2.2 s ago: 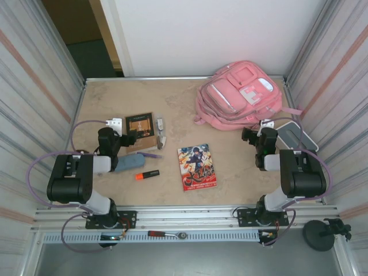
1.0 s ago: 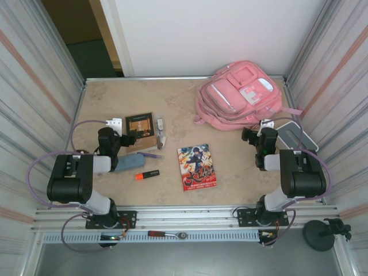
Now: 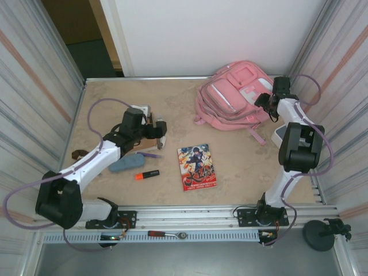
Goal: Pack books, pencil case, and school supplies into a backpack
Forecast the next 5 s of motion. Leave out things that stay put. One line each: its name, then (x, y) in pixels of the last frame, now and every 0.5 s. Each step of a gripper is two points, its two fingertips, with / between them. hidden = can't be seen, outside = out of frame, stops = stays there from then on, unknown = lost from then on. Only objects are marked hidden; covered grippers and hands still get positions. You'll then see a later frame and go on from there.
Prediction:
pink backpack: (238, 96) (231, 96) (226, 95) (227, 95) (228, 96) (223, 99) (216, 99) (214, 100) stops
robot's left gripper: (144, 124)/(163, 124) (160, 132)/(179, 135) (167, 124)/(185, 126) (184, 112)/(199, 110) (195, 114)/(200, 113) (188, 115)/(189, 115) (182, 114)/(183, 113) (162, 111)/(171, 110) (200, 134)/(207, 138) (207, 132)/(211, 134) (209, 128)/(213, 129)
robot's right gripper: (260, 102)/(271, 109) (253, 106)/(256, 109) (232, 116)/(239, 120) (241, 119)/(251, 127) (243, 122)/(253, 131) (241, 117)/(248, 127) (234, 122)/(235, 124) (232, 116)/(232, 117) (229, 113)/(229, 114) stops

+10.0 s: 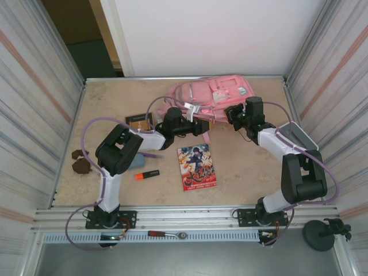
pink backpack: (211, 99) (211, 99) (211, 99) (212, 100) (215, 102) (216, 104) (219, 104) (222, 105) stops
robot's left gripper: (211, 121)/(213, 122) (212, 121)/(214, 122) (213, 120)/(214, 121) (211, 121)/(212, 121) (201, 127)/(201, 128) (188, 127)/(188, 127) (202, 130)/(202, 130) (203, 134)/(203, 135) (200, 135)/(200, 135) (187, 130)/(188, 130) (190, 132)/(190, 132)
robot's right gripper: (225, 109)/(225, 110) (225, 110)/(225, 110) (225, 110)/(225, 110) (227, 111)/(227, 112) (233, 118)/(233, 118) (234, 120)/(235, 120) (239, 114)/(246, 122) (225, 130)/(232, 140) (228, 131)/(228, 132) (234, 122)/(241, 127) (201, 129)/(212, 126)

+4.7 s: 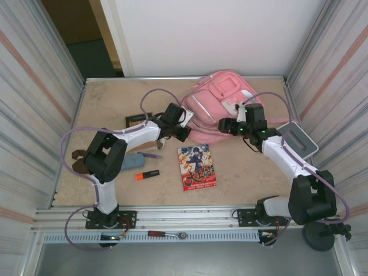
pink backpack: (222, 107) (223, 108) (222, 108) (222, 109) (222, 110) (223, 113) (223, 116) (223, 117) (223, 118) (222, 119) (219, 121)
robot's left gripper: (188, 131)/(188, 131) (190, 132)/(191, 132) (190, 132)/(190, 132) (180, 127)/(181, 127) (179, 120)/(180, 120) (180, 120)/(180, 121) (189, 138)/(190, 138) (189, 139)/(189, 140) (188, 139)/(188, 139) (179, 130)/(179, 130) (175, 120)/(175, 120)
robot's right gripper: (221, 122)/(232, 123) (199, 130)/(209, 127) (202, 128)/(203, 128) (213, 127)/(213, 127) (216, 120)/(216, 120) (220, 117)/(220, 117) (218, 131)/(227, 129) (201, 138)/(210, 133) (201, 139)/(203, 137) (212, 131)/(212, 131) (218, 128)/(218, 128)

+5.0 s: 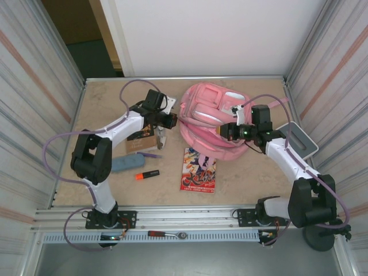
pink backpack: (219, 121) (219, 121) (218, 122) (218, 124) (218, 125) (217, 125) (219, 122) (219, 124) (220, 117) (222, 111) (224, 108)
robot's left gripper: (175, 120)/(175, 120) (179, 114)/(180, 114) (180, 113)/(180, 113) (178, 122)/(178, 122) (178, 123)/(178, 123) (177, 122)/(177, 122) (179, 118)/(179, 118) (168, 117)/(174, 118) (168, 132)/(179, 133) (166, 146)/(182, 149) (166, 148)/(182, 151)
robot's right gripper: (218, 128)/(218, 128) (219, 121)/(219, 121) (221, 121)/(221, 121) (204, 135)/(214, 131) (181, 141)/(189, 136) (193, 133)/(193, 133) (203, 129)/(203, 129) (203, 125)/(203, 125) (199, 108)/(199, 108) (203, 120)/(214, 116) (211, 123)/(223, 115)

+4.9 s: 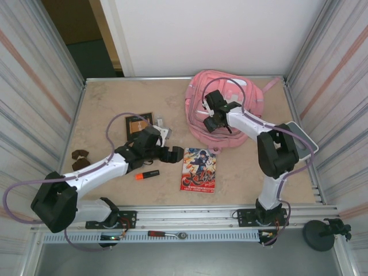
red comic book: (199, 170) (199, 170) (199, 170) (199, 170) (199, 170) (199, 170) (199, 169) (196, 167) (191, 148) (188, 128) (188, 126)
robot's left gripper: (166, 148)/(182, 151) (167, 150)/(183, 154) (166, 148)/(182, 151) (169, 153)/(186, 157) (178, 164)/(190, 167) (183, 169)/(189, 170) (184, 169)/(188, 169) (176, 164)/(187, 165) (167, 144)/(175, 143) (172, 141)/(174, 140) (173, 138)/(174, 138)
robot's right gripper: (211, 123)/(223, 116) (217, 117)/(218, 117) (211, 101)/(212, 100) (208, 115)/(220, 112) (213, 161)/(226, 164) (206, 166)/(216, 169) (210, 166)/(212, 166) (206, 165)/(208, 165) (201, 139)/(202, 139) (201, 125)/(201, 126) (204, 126)/(209, 127)

